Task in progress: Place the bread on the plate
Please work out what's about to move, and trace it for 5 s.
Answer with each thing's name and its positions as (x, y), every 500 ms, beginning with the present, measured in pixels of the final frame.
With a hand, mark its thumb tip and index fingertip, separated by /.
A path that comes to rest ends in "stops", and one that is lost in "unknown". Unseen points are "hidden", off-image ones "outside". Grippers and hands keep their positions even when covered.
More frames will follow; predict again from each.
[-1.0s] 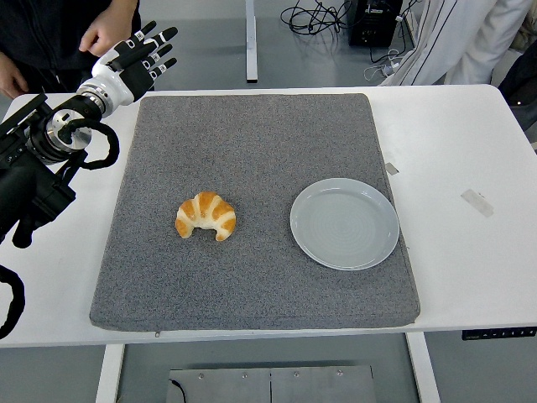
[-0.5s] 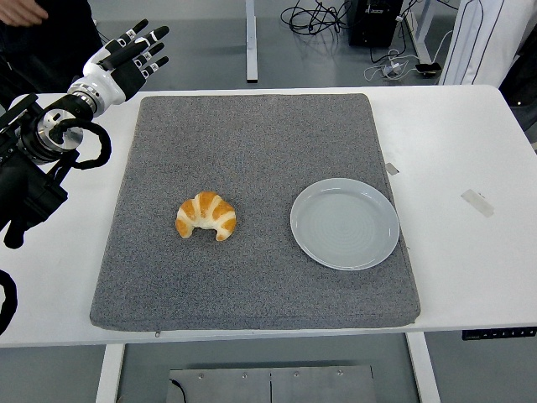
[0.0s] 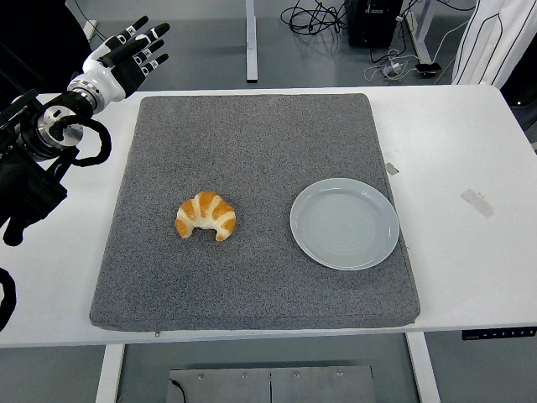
croissant bread: (206, 215) (206, 215) (206, 215) (206, 215) (206, 215) (206, 215) (206, 215) (206, 215) (209, 201) (203, 132) (246, 145)
black and white robot hand: (168, 26)/(147, 18) (175, 44)/(156, 18) (174, 90)/(167, 35) (172, 169)/(193, 107) (183, 202)/(215, 141) (199, 225)/(237, 167) (200, 235)/(240, 181) (206, 237)/(245, 184) (212, 219)/(238, 190) (208, 150)/(231, 124) (249, 163)/(274, 138)

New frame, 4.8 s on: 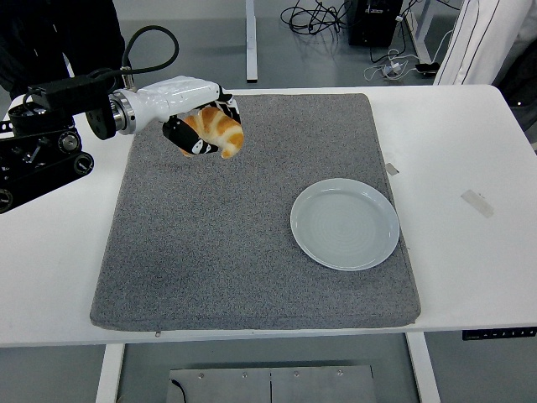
croissant bread: (212, 130) (285, 162) (310, 172) (321, 178) (323, 199) (316, 213) (314, 217) (319, 217) (324, 216) stops
black and white robot hand: (216, 149)/(240, 123) (287, 179)/(313, 155) (312, 187)/(338, 165) (321, 193)/(349, 171) (323, 211)/(352, 193) (316, 226)/(345, 208) (315, 230)/(344, 212) (323, 229)/(361, 191) (372, 169)/(413, 97) outside outside

